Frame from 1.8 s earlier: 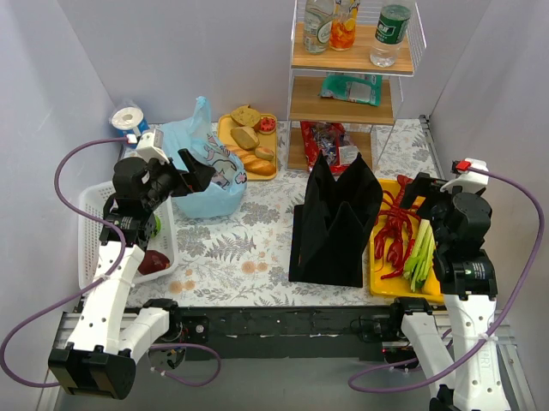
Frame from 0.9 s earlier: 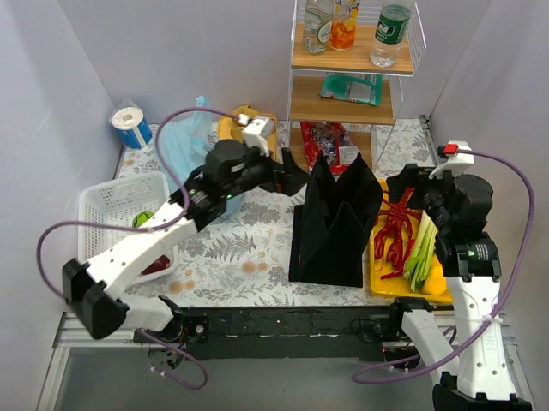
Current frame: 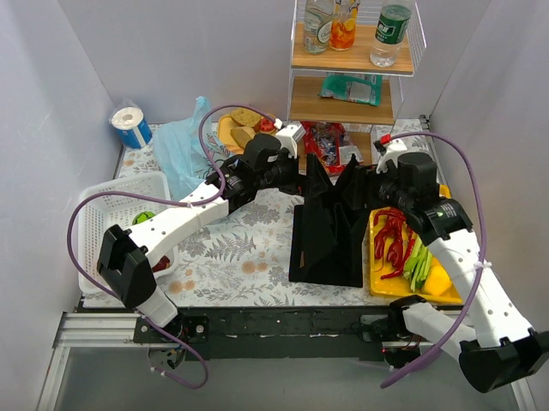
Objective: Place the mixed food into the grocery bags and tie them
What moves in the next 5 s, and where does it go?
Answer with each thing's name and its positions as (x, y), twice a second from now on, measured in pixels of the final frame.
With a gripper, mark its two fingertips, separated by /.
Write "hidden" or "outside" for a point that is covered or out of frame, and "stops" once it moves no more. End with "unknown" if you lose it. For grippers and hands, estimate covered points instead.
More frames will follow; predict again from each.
black fabric bag: (329, 224) (331, 224) (326, 214) (317, 203) (312, 203) (306, 200) (303, 199) stops
green-label water bottle: (392, 23) (392, 23) (392, 23) (392, 23) (392, 23) (392, 23) (392, 22) (391, 20) (386, 18) (354, 54) (296, 135)
robot's left gripper: (304, 182)/(328, 188) (305, 192)/(329, 198) (290, 192)/(291, 192) (251, 182)/(253, 182) (260, 177)/(261, 178) (267, 171)/(268, 171) (267, 172)/(268, 172) (267, 173)/(269, 173) stops
robot's right gripper: (343, 193)/(365, 189) (354, 193)/(371, 192) (380, 183)/(380, 183) (384, 178)/(384, 178) (369, 132)/(399, 126) (354, 77)/(386, 71) (367, 56)/(399, 53) (365, 39)/(394, 35) (363, 37)/(380, 33) (319, 65)/(339, 53) (277, 173)/(290, 162)

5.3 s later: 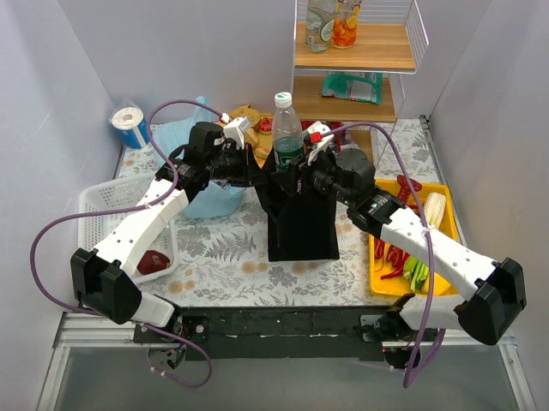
green-label water bottle: (287, 142) (286, 142) (287, 144) (281, 145) (294, 164) hidden (301, 208) (303, 208) (306, 209) stops
robot's right gripper: (272, 173)/(285, 162) (275, 175)/(289, 165) (276, 172)/(291, 162) (275, 173)/(291, 164) (285, 191)/(307, 178) (283, 190)/(307, 174) (323, 99)/(350, 89) (346, 57)/(367, 49) (345, 41)/(369, 31) (336, 37)/(361, 25) (334, 33)/(354, 23)

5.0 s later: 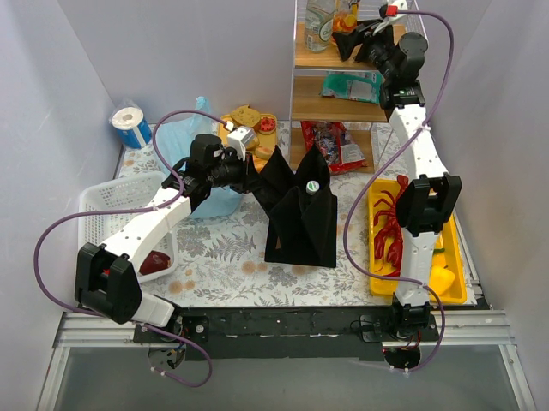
orange drink bottle: (347, 9) (347, 11) (335, 49) (323, 87) (302, 131) (304, 149) (300, 155) (298, 158) hidden (309, 218) (309, 218)
robot's right gripper: (334, 33)/(354, 23) (338, 34)/(353, 28) (348, 52)/(365, 45) (324, 106)/(340, 97) (302, 171)/(316, 162) (309, 177)/(324, 169) (302, 183)/(317, 174) (299, 193)/(324, 175) (310, 159)/(339, 145) (333, 116)/(360, 111) (332, 106)/(361, 99)

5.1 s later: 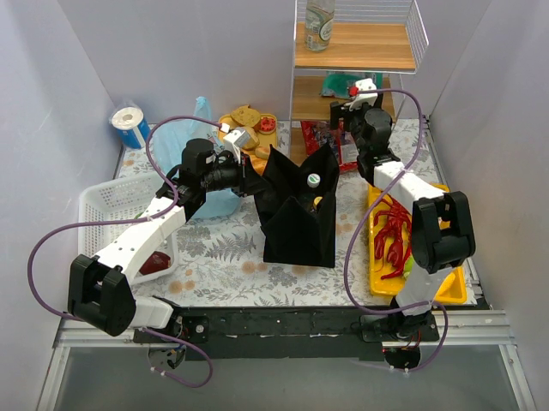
red snack packet: (333, 144) (334, 142) (335, 141) (335, 141) (335, 141) (335, 141) (335, 140) (336, 141) (341, 149) (354, 164) (351, 136)
robot's left gripper: (269, 184)/(270, 184) (269, 184)/(270, 185) (269, 184)/(270, 185) (265, 182)/(266, 183) (253, 179)/(254, 180) stops
robot's right gripper: (334, 106)/(363, 99) (342, 92)/(370, 88) (341, 98)/(368, 95) (345, 117)/(375, 111) (342, 155)/(369, 152) (330, 148)/(355, 149) (327, 157)/(350, 162) (331, 158)/(344, 161) (348, 166)/(348, 166) (379, 155)/(379, 155) (375, 122)/(375, 122)

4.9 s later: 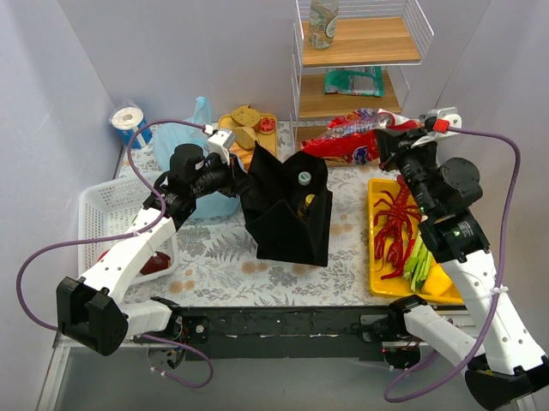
black fabric bag: (288, 205) (288, 205) (289, 205) (290, 204) (292, 202) (292, 202) (292, 202) (293, 194) (306, 187) (322, 187) (341, 178)
green-label water bottle: (302, 205) hidden hidden hidden hidden hidden hidden (317, 202) (331, 199) (349, 196) (367, 187)
orange drink bottle: (303, 216) (303, 216) (303, 217) hidden hidden (309, 219) (309, 219) (308, 217) (319, 213) (336, 209) (355, 199)
red snack packet: (356, 137) (315, 151) (301, 165) (289, 175) (284, 192) (288, 204) (289, 207) (293, 201) (307, 195) (322, 193) (340, 182)
robot's left gripper: (253, 179)/(255, 179) (254, 179)/(255, 180) (254, 180)/(255, 180) (256, 181)/(257, 182) (255, 184)/(256, 184) (254, 181)/(255, 182) (252, 178)/(253, 178) (252, 173)/(254, 173) (256, 153)/(258, 153) (274, 167)/(275, 167) (302, 147)/(303, 148)
robot's right gripper: (377, 127)/(377, 127) (335, 133)/(335, 133) (321, 151)/(321, 151) (315, 145)/(315, 145) (275, 183)/(275, 183) (283, 206)/(283, 206) (298, 156)/(327, 141) (341, 180)/(342, 180) (360, 159)/(360, 159) (377, 168)/(377, 168) (397, 155)/(397, 155)

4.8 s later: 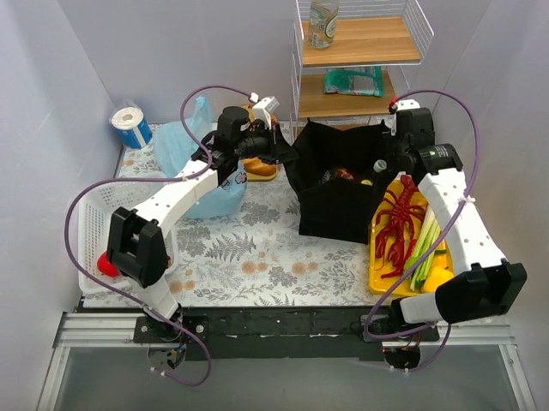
black fabric bag: (340, 180) (343, 173) (348, 170) stops
light blue plastic bag: (202, 165) (202, 165) (202, 165) (202, 165) (236, 214) (236, 211) (240, 211) (235, 211) (238, 209) (241, 207) (240, 223)
robot's left gripper: (297, 154)/(298, 154) (295, 137)/(306, 139) (239, 146)/(266, 152) (228, 179)/(254, 182) (269, 238)/(281, 249) (231, 198)/(262, 210) (198, 170)/(230, 172) (226, 143)/(253, 149) (234, 160)/(236, 161) (209, 168)/(211, 168) (215, 182)/(217, 182)
robot's right gripper: (396, 161)/(396, 161) (390, 147)/(399, 146) (385, 127)/(420, 126) (366, 143)/(393, 137) (337, 153)/(359, 143) (272, 175)/(292, 160) (250, 203)/(271, 189) (266, 232)/(287, 222) (281, 234)/(282, 233) (273, 182)/(280, 178) (256, 203)/(268, 193)

